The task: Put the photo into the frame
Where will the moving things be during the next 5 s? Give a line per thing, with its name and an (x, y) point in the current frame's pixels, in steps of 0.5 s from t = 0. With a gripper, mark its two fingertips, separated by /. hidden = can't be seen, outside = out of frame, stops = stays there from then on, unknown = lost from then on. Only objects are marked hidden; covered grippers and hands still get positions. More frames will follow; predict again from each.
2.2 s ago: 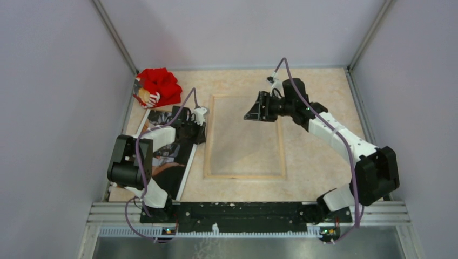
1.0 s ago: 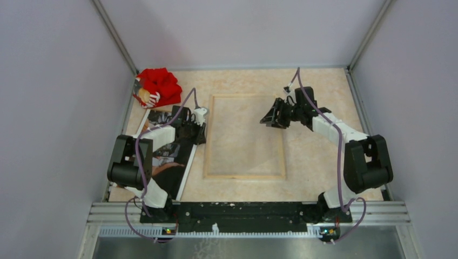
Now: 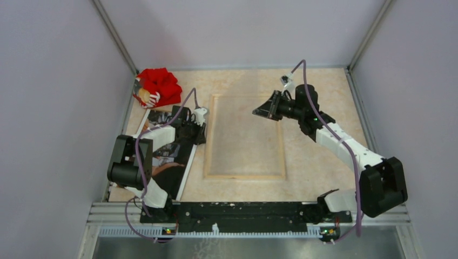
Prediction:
clear plastic sheet: (243, 125) (244, 131) (244, 134) (244, 134) (244, 132) (241, 127) (239, 124) (238, 123) (237, 123) stops
robot's right gripper: (253, 112)/(253, 112) (255, 122)/(261, 125) (257, 131)/(260, 132) (258, 128)/(264, 130) (259, 126)/(259, 126) (253, 117)/(253, 117) (248, 115)/(248, 115) (247, 114)/(247, 114) (245, 114)/(245, 114) (239, 116)/(239, 116) (237, 115)/(237, 115)

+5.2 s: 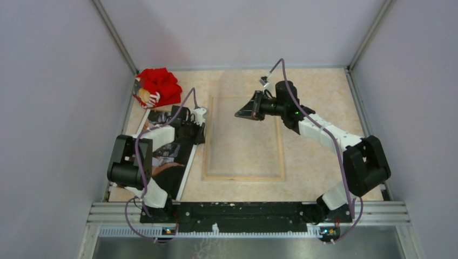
clear plastic sheet: (233, 125) (234, 127) (236, 129) (239, 131) (241, 131) (241, 131) (242, 132) (242, 132) (243, 135) stops
robot's right gripper: (235, 115)/(235, 115) (234, 115)/(235, 115) (240, 122)/(240, 122) (250, 125)/(250, 125) (252, 127)/(252, 127) (257, 127)/(257, 127) (255, 127)/(255, 127) (255, 128)/(255, 128) (257, 131)/(261, 132) (258, 132)/(273, 135) (262, 129)/(280, 132)

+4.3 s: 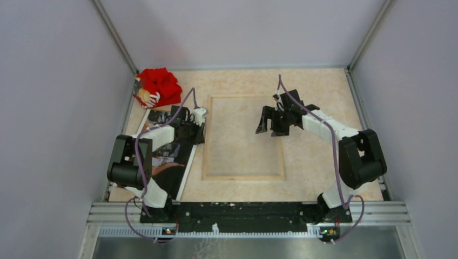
clear plastic sheet: (243, 137) (243, 137) (243, 137) (243, 137) (243, 137) (243, 137) (243, 137) (243, 137) (252, 137) (256, 137) (256, 137)
wooden picture frame: (243, 137) (243, 137) (243, 137) (243, 137) (243, 137) (243, 137) (243, 137) (243, 137) (252, 137) (256, 137) (256, 137)
robot's left gripper: (203, 140)/(204, 141) (203, 140)/(204, 141) (203, 140)/(204, 141) (203, 141)/(204, 141) (204, 140)/(205, 140) (203, 139)/(204, 139) (203, 139)/(204, 139) (203, 139)/(204, 139) (210, 139)/(210, 140) (172, 122)/(183, 126) (119, 142)/(135, 147)
robot's right gripper: (257, 133)/(271, 135) (261, 132)/(278, 135) (262, 129)/(281, 132) (261, 132)/(278, 135) (259, 132)/(276, 135) (258, 133)/(275, 135) (247, 138)/(263, 138) (248, 119)/(265, 118) (265, 111)/(283, 114) (229, 127)/(246, 128) (185, 152)/(201, 151)

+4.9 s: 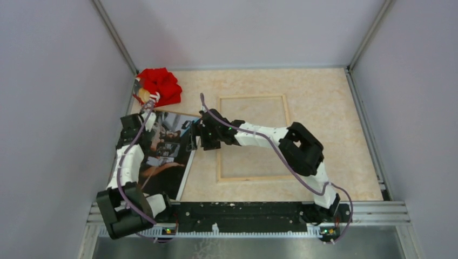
robot's left gripper: (126, 141)/(142, 146) (112, 156)/(126, 159) (125, 150)/(137, 153) (130, 143)/(142, 146) (113, 147)/(125, 150) (114, 147)/(126, 149) (117, 148)/(129, 150) (119, 149)/(131, 152) stops

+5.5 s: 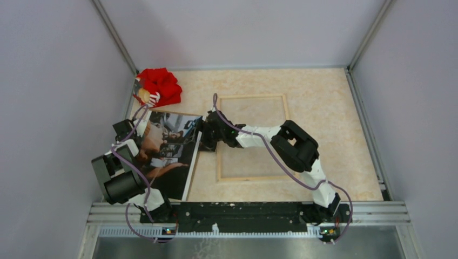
photo print with white back: (167, 154) (165, 152) (172, 152) (246, 72) (256, 100) (265, 130) (262, 138) (251, 136) (254, 136) (261, 137) (263, 137)
brown backing board: (167, 153) (168, 153) (176, 155) stops
robot's left gripper: (121, 149)/(132, 152) (121, 149)/(132, 152) (125, 150)/(140, 155) (129, 144)/(146, 148) (133, 151)/(150, 154) stops
robot's right gripper: (184, 143)/(197, 150) (182, 141)/(190, 147) (192, 144)/(192, 145) (250, 69)/(251, 69) (295, 87)/(295, 87) (251, 116)/(251, 116) (243, 130)/(243, 129) (231, 117)/(231, 117) (242, 123)/(242, 123) (243, 121)/(243, 121) (244, 124)/(248, 124)

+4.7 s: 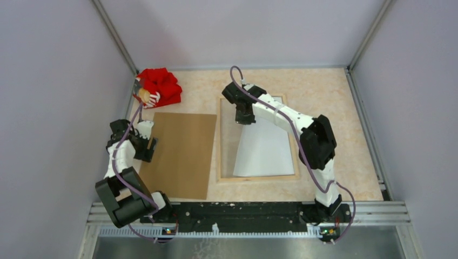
robot's left gripper: (135, 153)/(151, 158) (134, 153)/(151, 158) (133, 153)/(151, 159) (131, 154)/(149, 159) (108, 156)/(128, 160) (107, 157)/(126, 161) (108, 154)/(126, 158) (123, 146)/(138, 149) (136, 146)/(141, 148) (141, 146)/(142, 147) (142, 146)/(143, 146)
robot's right gripper: (245, 123)/(246, 123) (236, 125)/(255, 125) (230, 126)/(251, 126) (224, 122)/(244, 123) (191, 153)/(211, 151) (192, 157)/(212, 156) (189, 155)/(209, 157) (187, 151)/(206, 156) (187, 146)/(205, 153) (188, 142)/(205, 150) (189, 136)/(204, 147)

